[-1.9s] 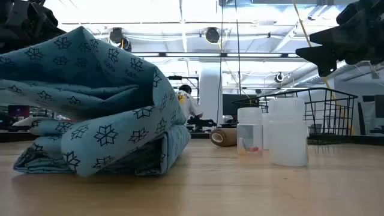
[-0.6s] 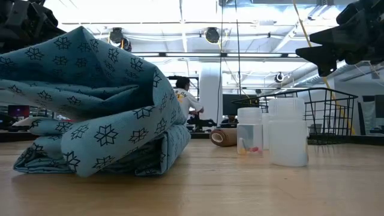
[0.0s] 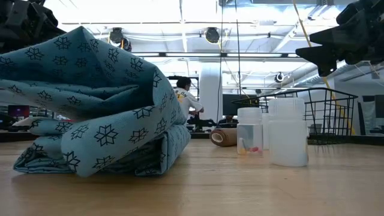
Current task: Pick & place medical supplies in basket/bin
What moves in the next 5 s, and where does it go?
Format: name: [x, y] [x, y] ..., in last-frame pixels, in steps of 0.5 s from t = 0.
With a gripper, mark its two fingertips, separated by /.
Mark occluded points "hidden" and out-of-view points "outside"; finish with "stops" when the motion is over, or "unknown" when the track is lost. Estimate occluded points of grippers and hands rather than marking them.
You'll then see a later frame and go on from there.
robot's left gripper: [95, 60]/[88, 43] [95, 60]/[88, 43] [95, 60]/[88, 43] [95, 60]/[88, 43] [95, 60]/[88, 43] [95, 60]/[88, 43] [95, 60]/[88, 43] [96, 57]/[87, 43] [96, 41]/[86, 13] [110, 50]/[102, 21] [109, 75]/[127, 44]

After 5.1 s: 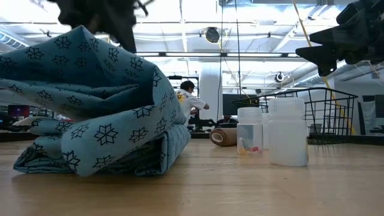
blue snowflake-patterned cloth: [91, 107] [114, 120] [136, 128] [157, 130] [179, 132] [154, 130] [98, 125] [53, 121] stops
clear pill bottle with colored pills: [250, 132] [250, 132] [257, 132] [274, 132] [291, 133] [298, 133] stops
robot's left gripper: [108, 89]/[134, 60] [117, 134]/[161, 98] [107, 147]/[154, 114] [85, 126]/[127, 100] [120, 193]/[167, 165] [119, 187]/[159, 165] [58, 149]/[80, 144] [85, 72]/[99, 58] [124, 35]/[151, 4] outside [110, 85]/[150, 87]

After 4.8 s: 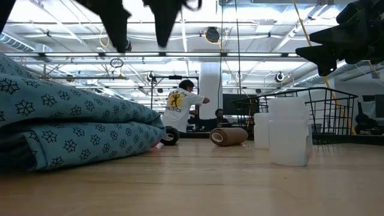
blue snowflake-patterned cloth: [53, 121] [53, 121] [47, 119] [42, 117] [52, 99] [69, 71] [120, 5] [201, 3] [241, 11] [216, 18] [193, 26]
robot's left gripper: [114, 57]/[154, 52] [115, 98]/[155, 104] [108, 128]/[149, 139] [92, 147]/[130, 166] [101, 172]/[108, 175] [136, 57]/[142, 56] outside outside outside outside outside
robot's right gripper: [309, 45]/[298, 56] [309, 45]/[298, 56] [309, 46]/[298, 57] [309, 46]/[298, 57] [309, 46]/[298, 57] [309, 46]/[298, 57] [309, 46]/[298, 57] [309, 46]/[298, 57] [309, 46]/[298, 57] [308, 42]/[298, 54] [296, 42]/[293, 55]

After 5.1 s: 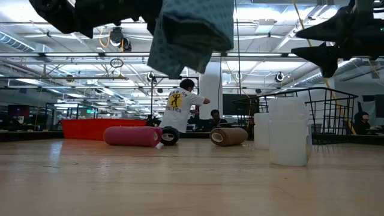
blue snowflake-patterned cloth: [192, 29] [192, 54] [191, 48] [191, 47] [206, 47] [233, 55] [262, 76] [291, 97] [292, 97] [294, 96] [294, 99]
robot's left gripper: outside [197, 21]/[196, 16] [196, 11]/[196, 5] [196, 9]/[196, 3] outside outside outside outside outside outside outside
robot's right gripper: [296, 38]/[293, 52] outside/[260, 3] outside/[216, 5] [219, 18]/[209, 27] [232, 24]/[228, 27] [252, 14]/[250, 13] [283, 54]/[282, 50] [291, 92]/[290, 89] [295, 95]/[293, 91] [294, 89]/[292, 85] [298, 96]/[296, 92]

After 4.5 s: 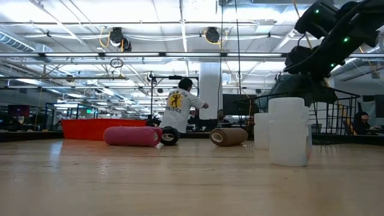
blue snowflake-patterned cloth: [294, 96] [294, 99] [294, 102] [294, 106] [296, 110] [302, 114] [305, 123] [307, 127] stops
black wire basket: [297, 116] [300, 115] [303, 115] stops
robot's right gripper: [294, 89]/[292, 85] [298, 96]/[296, 92] [298, 100]/[296, 92] [297, 95]/[296, 91] [301, 82]/[301, 83] [295, 70]/[298, 74] [313, 110]/[314, 109] [305, 83]/[306, 84] [277, 12]/[270, 26] [291, 46]/[278, 54] [339, 100]/[328, 104]

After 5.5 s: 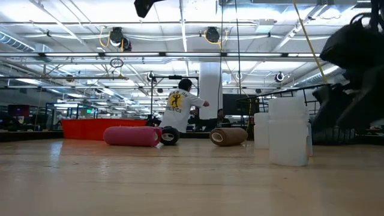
clear pill bottle with colored pills: [298, 133] [298, 133] [295, 131] [276, 100] [243, 57] [225, 53] [225, 56] [225, 56] [225, 54] [225, 55] [217, 45]
robot's left gripper: outside outside outside outside outside [227, 36]/[230, 27] [223, 48]/[229, 39] [223, 60]/[227, 50] [228, 49]/[234, 40] [229, 51]/[234, 44] [228, 49]/[231, 45]
robot's right gripper: [338, 123]/[315, 126] [308, 139]/[289, 135] [301, 146]/[286, 142] [273, 99]/[268, 100] [233, 67]/[233, 68] [223, 65]/[223, 66] stops

